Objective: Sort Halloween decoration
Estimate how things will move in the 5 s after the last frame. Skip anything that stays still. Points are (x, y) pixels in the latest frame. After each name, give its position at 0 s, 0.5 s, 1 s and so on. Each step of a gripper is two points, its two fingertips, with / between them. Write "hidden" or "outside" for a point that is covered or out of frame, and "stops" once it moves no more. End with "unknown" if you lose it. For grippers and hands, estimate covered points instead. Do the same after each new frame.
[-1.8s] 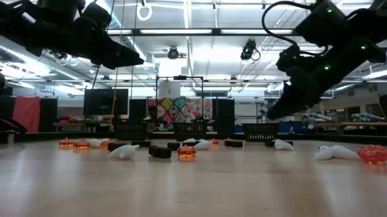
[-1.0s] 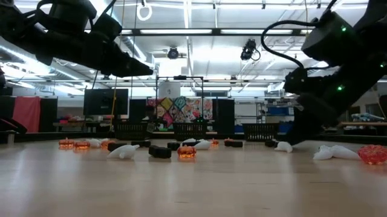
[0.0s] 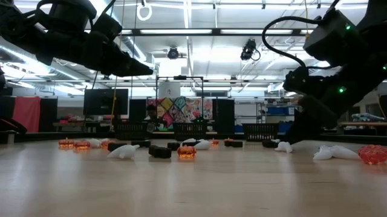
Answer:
black bat figure: (281, 142) (276, 136) (241, 142) (241, 143) (241, 143) (211, 126) hidden hidden hidden hidden hidden
robot's left gripper: (152, 72)/(149, 70) (152, 73)/(149, 71) (151, 74)/(148, 72) (151, 74)/(148, 72) (151, 74)/(148, 72) (151, 74)/(148, 72) (151, 74)/(148, 73) stops
robot's right gripper: (280, 145)/(281, 144) (272, 137)/(272, 137) (248, 121)/(248, 121) (234, 138)/(238, 137) (239, 149)/(241, 148) (221, 131)/(222, 131) (188, 100)/(190, 101) (184, 118)/(186, 119) (182, 110)/(187, 112) (182, 95)/(188, 96) (201, 95)/(208, 97)

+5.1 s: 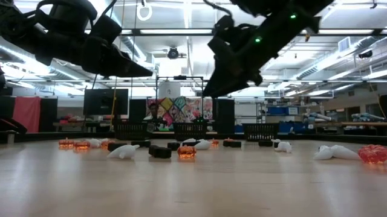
black bat figure: (232, 144) (232, 144) (232, 144) (232, 144) (231, 143) (227, 138) (211, 115) (198, 96) hidden hidden hidden
orange translucent pumpkin: (213, 142) (213, 142) (213, 142) (213, 142) (214, 142) (213, 142) (208, 142) (204, 142) stops
robot's right gripper: (206, 95)/(213, 96) (222, 112)/(228, 113) (228, 136)/(233, 133) (232, 146)/(235, 145) (233, 147)/(235, 147) (218, 131)/(219, 131) (196, 105)/(197, 105) (196, 96)/(199, 97) (204, 117)/(209, 118) (219, 126)/(224, 127) (215, 146)/(223, 145)

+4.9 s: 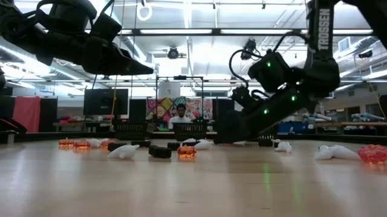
orange translucent pumpkin: (229, 142) hidden hidden hidden (141, 89) hidden hidden hidden hidden hidden hidden
robot's left gripper: (152, 71)/(149, 71) (152, 72)/(149, 71) (153, 66)/(151, 65) (145, 73)/(144, 70) (130, 70)/(132, 69) (113, 73)/(119, 73) (104, 76)/(113, 76) (104, 78)/(112, 79) (110, 81)/(113, 81) (127, 65)/(122, 59) (147, 78)/(141, 73)
robot's right gripper: (215, 144)/(223, 143) (224, 149)/(227, 149) (203, 128)/(205, 130) (155, 97)/(159, 99) (137, 88)/(141, 91) (121, 97)/(125, 99) (131, 115)/(136, 116) (128, 107)/(137, 110) (146, 100)/(152, 99) (186, 108)/(191, 106) (212, 108)/(218, 109)

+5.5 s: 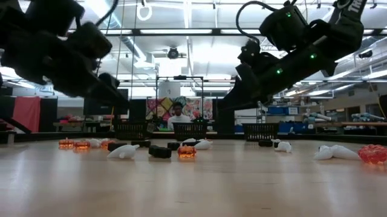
black bat figure: (117, 147) (117, 147) (117, 147) (117, 147) (121, 143) (135, 121) (154, 96) (172, 93) (183, 105) hidden hidden
robot's left gripper: (130, 107)/(119, 102) (129, 132)/(124, 133) (124, 152)/(120, 154) (114, 158)/(113, 159) (115, 149)/(115, 149) (137, 123)/(137, 123) (155, 93)/(156, 93) (172, 90)/(173, 90) (187, 112)/(188, 112) (190, 117)/(195, 117) (199, 94)/(203, 94)
robot's right gripper: (218, 107)/(224, 109) (217, 106)/(222, 108) (218, 105)/(222, 107) (218, 105)/(222, 107) (218, 106)/(223, 108) (219, 108)/(223, 110) (232, 112)/(236, 113) (252, 99)/(258, 101) (251, 99)/(257, 100) (251, 98)/(256, 98) (250, 90)/(256, 91)

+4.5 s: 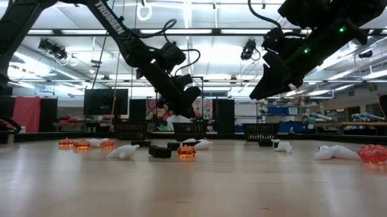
orange translucent pumpkin: (204, 142) (204, 142) (204, 142) hidden hidden hidden hidden (174, 105) (147, 111) hidden hidden
robot's left gripper: (190, 117)/(195, 117) (199, 94)/(203, 94) (218, 115)/(221, 114) (212, 135)/(215, 135) (211, 146)/(212, 146) (208, 151)/(208, 151) (203, 129)/(203, 128) (176, 105)/(177, 104) (146, 112)/(148, 113) (136, 131)/(139, 131) (135, 131)/(139, 133)
robot's right gripper: (251, 98)/(256, 98) (250, 90)/(256, 91) (249, 85)/(254, 87) (248, 82)/(253, 85) (247, 81)/(252, 84) (248, 81)/(253, 84) (249, 80)/(254, 83) (249, 80)/(254, 82) stops

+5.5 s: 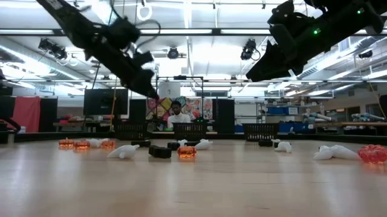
black bat figure: (141, 144) (141, 144) (141, 144) (142, 144) (145, 144) (167, 133) (190, 116) (195, 102) (193, 121) hidden hidden
robot's left gripper: (154, 98)/(158, 99) (149, 114)/(147, 113) (152, 141)/(148, 142) (150, 152)/(147, 154) (151, 150)/(151, 150) (180, 129)/(180, 129) (198, 118)/(198, 117) (202, 104)/(202, 104) (200, 126)/(201, 126) (199, 116)/(203, 115) (186, 115)/(188, 114)

